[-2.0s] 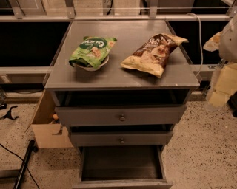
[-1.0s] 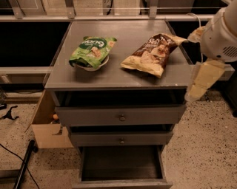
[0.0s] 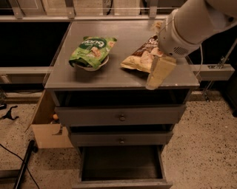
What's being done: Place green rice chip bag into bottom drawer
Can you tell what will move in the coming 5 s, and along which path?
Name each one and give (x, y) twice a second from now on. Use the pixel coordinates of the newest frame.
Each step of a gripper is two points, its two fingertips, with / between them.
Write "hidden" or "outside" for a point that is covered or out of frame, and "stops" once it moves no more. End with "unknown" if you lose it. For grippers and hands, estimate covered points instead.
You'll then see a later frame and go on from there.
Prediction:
robot gripper: (150, 87)/(151, 27) (134, 79)/(134, 23) (127, 76)/(128, 21) (124, 75)/(125, 20) (115, 73)/(117, 19) (103, 70)/(106, 18) (94, 69)/(98, 18) (92, 71)/(96, 23) (91, 72)/(95, 27) (89, 73)/(93, 29) (88, 73)/(93, 30)

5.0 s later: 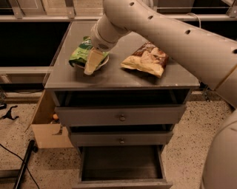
green rice chip bag: (92, 51) (92, 51) (92, 51) (92, 51) (93, 50) (92, 47) (92, 45) (93, 42) (96, 43) (100, 45) (101, 46)
white paper bowl: (91, 60) (91, 60) (91, 60) (92, 59) (92, 59) (93, 57) (93, 58) (94, 57) (97, 57) (100, 56) (101, 55)
robot gripper: (88, 73)/(93, 30) (88, 74)/(93, 32) (88, 73)/(93, 33) (88, 71)/(93, 36) (88, 66)/(93, 41) (89, 62)/(93, 42) (90, 58)/(93, 41) (91, 54)/(94, 37) (93, 54)/(96, 38) (97, 57)/(101, 41) (99, 59)/(103, 42)

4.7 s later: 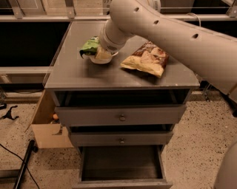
green rice chip bag: (101, 46) (102, 46) (102, 47) (102, 49) (102, 50) (101, 49) (101, 48) (101, 47) (101, 46) (101, 44) (100, 39)
robot gripper: (99, 59)/(102, 42) (99, 60)/(103, 42) (99, 63)/(102, 39) (98, 67)/(102, 35) (97, 72)/(101, 31) (95, 66)/(98, 33) (94, 59)/(97, 38) (94, 56)/(96, 42) (94, 52)/(96, 43) (95, 47)/(97, 40) (94, 40)/(96, 33)

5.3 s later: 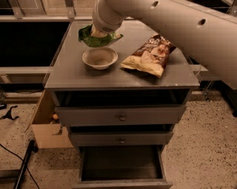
green rice chip bag: (99, 36) (98, 32) (99, 31) (103, 36) (102, 41) (117, 51) (134, 63) (139, 75) (138, 87) (135, 103) (132, 123)
robot gripper: (93, 35)/(94, 29) (92, 31)/(93, 25) (95, 30)/(96, 23) (100, 35)/(101, 26) (99, 38)/(101, 30) (114, 48)/(116, 38) (129, 61)/(131, 49) (135, 71)/(137, 59) (135, 84)/(137, 73) (133, 101)/(134, 91) (132, 122)/(132, 113)

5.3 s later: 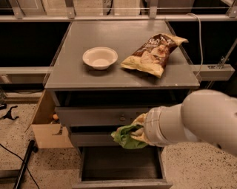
green rice chip bag: (131, 137) (127, 147) (123, 152) (124, 153) (126, 156) (129, 160) (129, 164) (128, 169) (128, 170) (128, 168) (127, 166)
robot gripper: (131, 135)/(131, 128) (128, 146)/(129, 138) (126, 152)/(126, 144) (127, 154)/(127, 145) (130, 157)/(130, 148) (133, 161)/(133, 152) (134, 165)/(135, 157) (133, 170)/(133, 162) (132, 171)/(132, 164) (131, 171)/(131, 163) (130, 169)/(131, 163)

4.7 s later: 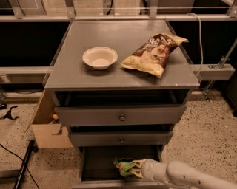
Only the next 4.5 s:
green rice chip bag: (127, 166) (128, 165) (128, 164) (130, 159) (130, 155) (131, 153) (132, 152) (132, 153) stops
robot gripper: (130, 170)/(131, 163) (130, 169)/(131, 163) (130, 169)/(131, 162) (131, 164)/(131, 158) (130, 160)/(131, 154) (130, 157)/(131, 151) (132, 156)/(133, 150) (132, 157)/(133, 151) stops

